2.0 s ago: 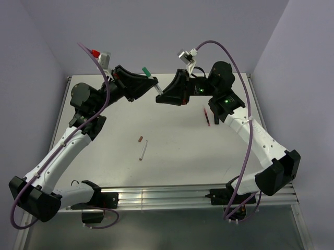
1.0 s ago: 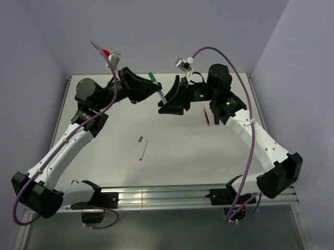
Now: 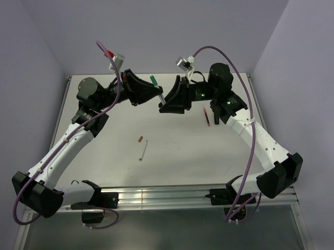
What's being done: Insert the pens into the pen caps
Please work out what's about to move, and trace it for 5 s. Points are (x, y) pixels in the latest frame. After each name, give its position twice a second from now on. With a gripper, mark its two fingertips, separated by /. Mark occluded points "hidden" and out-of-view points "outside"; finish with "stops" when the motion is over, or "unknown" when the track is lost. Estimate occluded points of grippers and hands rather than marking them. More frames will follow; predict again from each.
green-capped white marker: (159, 91) (159, 92) (158, 93) (160, 91) (160, 93) (159, 95) (158, 95) (158, 96) (157, 95) (157, 101) (157, 102)
robot's left gripper: (161, 88)/(162, 89) (161, 89)/(161, 90) (161, 87)/(163, 91) (151, 84)/(154, 91) (152, 75)/(154, 81) (153, 74)/(155, 79) (155, 76)/(156, 79) (156, 78)/(156, 79) (153, 77)/(154, 77) (153, 84)/(153, 84) (153, 87)/(153, 87)
robot's right gripper: (159, 110)/(158, 105) (159, 109)/(158, 107) (159, 109)/(159, 108) (160, 108)/(160, 106) (161, 110)/(161, 109) (160, 112)/(160, 111) (158, 112)/(158, 110) (159, 112)/(158, 111) (159, 110)/(159, 109) (160, 115)/(160, 114) (160, 117)/(161, 116)

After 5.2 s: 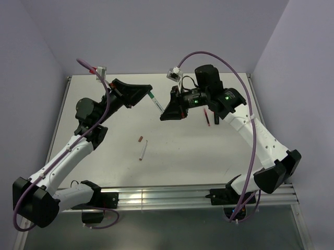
green-capped white marker: (157, 103) (158, 106) (158, 108) (158, 109) (160, 113) (162, 118) (164, 121) (161, 117) (158, 111) (164, 105) (180, 107)
robot's left gripper: (152, 87)/(152, 88) (153, 92)/(153, 93) (153, 93)/(153, 94) (154, 96)/(154, 96) (156, 100)/(156, 101) (158, 107)/(158, 107) (160, 110)/(160, 111) (157, 102)/(157, 103) (154, 97)/(154, 97) (145, 86)/(148, 90) (135, 93)/(141, 96)
robot's right gripper: (160, 117)/(160, 116) (162, 120)/(162, 119) (160, 121)/(160, 120) (161, 123)/(161, 121) (164, 126)/(164, 125) (168, 131)/(168, 129) (170, 133)/(171, 132) (166, 129)/(166, 127) (161, 125)/(162, 124) (164, 121)/(164, 120) (187, 118)/(188, 118)

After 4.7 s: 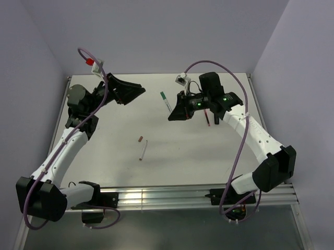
green-capped white marker: (167, 103) (186, 110) (200, 114) (205, 115) stops
white pen with brown tip: (144, 151) (144, 151) (144, 151) (144, 151) (144, 151) (144, 151) (144, 151) (144, 151) (144, 151) (144, 151) (149, 142)
robot's left gripper: (140, 85)/(144, 88) (134, 95)/(141, 97) (134, 102)/(141, 103) (134, 105)/(141, 105) (134, 105)/(141, 105) (134, 105)/(141, 104) (134, 105)/(141, 104) (131, 109)/(140, 107) (129, 126)/(135, 126) (142, 141)/(147, 143) (144, 145)/(148, 147)
robot's right gripper: (169, 118)/(170, 117) (192, 122)/(193, 122) (199, 126)/(200, 126) (204, 124)/(206, 125) (204, 125)/(206, 125) (207, 123)/(208, 123) (206, 122)/(209, 123) (204, 118)/(212, 120) (201, 97)/(214, 97) (206, 102)/(221, 101) (205, 104)/(220, 103)

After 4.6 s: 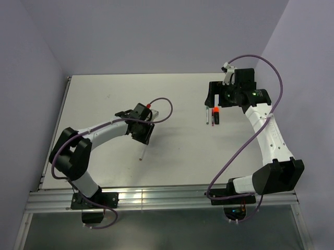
white pen with brown tip: (144, 151) (152, 139) (160, 127) (152, 95) (153, 94) (155, 99) (155, 96) (156, 94) (156, 94) (165, 98) (175, 107)
robot's left gripper: (143, 141)/(148, 143) (145, 146)/(147, 147) (162, 123)/(162, 123) (150, 80)/(150, 80) (152, 89)/(152, 89) (154, 93)/(154, 93) (154, 90)/(154, 90) (154, 89)/(154, 89) (152, 88)/(155, 90) (133, 92)/(142, 98) (134, 129)/(139, 130)
robot's right gripper: (206, 103)/(221, 102) (204, 105)/(220, 104) (199, 104)/(213, 98) (190, 99)/(199, 89) (167, 105)/(171, 97) (158, 112)/(160, 107) (155, 112)/(156, 108) (155, 111)/(155, 110) (155, 110)/(155, 110) (167, 112)/(167, 111) (179, 122)/(180, 121)

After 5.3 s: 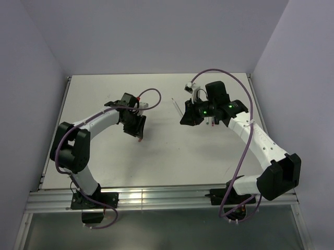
white pen with brown tip: (178, 109) (178, 108) (182, 100) (181, 105) (169, 125) (162, 136) stops
small brown pen cap: (140, 139) hidden hidden hidden (141, 127) (145, 127) (149, 129) (149, 128) (148, 129) (150, 131) (151, 128)
robot's left gripper: (136, 136)/(142, 137) (137, 139)/(142, 141) (140, 140)/(140, 140) (130, 114)/(130, 114) (132, 122)/(132, 122) (143, 125)/(143, 126) (147, 128)/(147, 128) (147, 126)/(147, 126) (146, 128)/(146, 128) (148, 129)/(148, 130) (149, 129)/(149, 129)
robot's right gripper: (181, 122)/(182, 121) (180, 123)/(181, 122) (183, 115)/(185, 114) (184, 119)/(184, 118) (176, 143)/(177, 142) (171, 149)/(172, 147) stops

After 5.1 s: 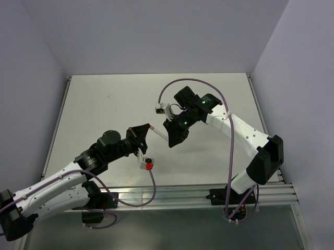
white pen with brown tip: (161, 135) (155, 121) (160, 93) (164, 88) (165, 92) (161, 97) (158, 101) (159, 103) (160, 107) stops
small brown pen cap: (151, 127) (145, 113) (154, 83) (159, 76) (159, 80) (155, 86) (152, 90) (152, 92) (152, 95) stops
robot's left gripper: (149, 126)/(149, 126) (151, 122)/(149, 127) (152, 123)/(149, 131) (134, 87)/(141, 96) (133, 76)/(137, 80) (142, 76)/(144, 78) (149, 81)/(150, 83) (153, 84)/(153, 84) (153, 89)/(153, 89) (154, 88)/(154, 88) (154, 91)/(154, 91)
robot's right gripper: (169, 146)/(170, 145) (161, 136)/(161, 134) (162, 111)/(163, 109) (166, 102)/(166, 101) (166, 107)/(167, 105) (162, 117)/(162, 115) (161, 117)/(161, 116) (161, 118)/(161, 117) (162, 123)/(162, 121) stops

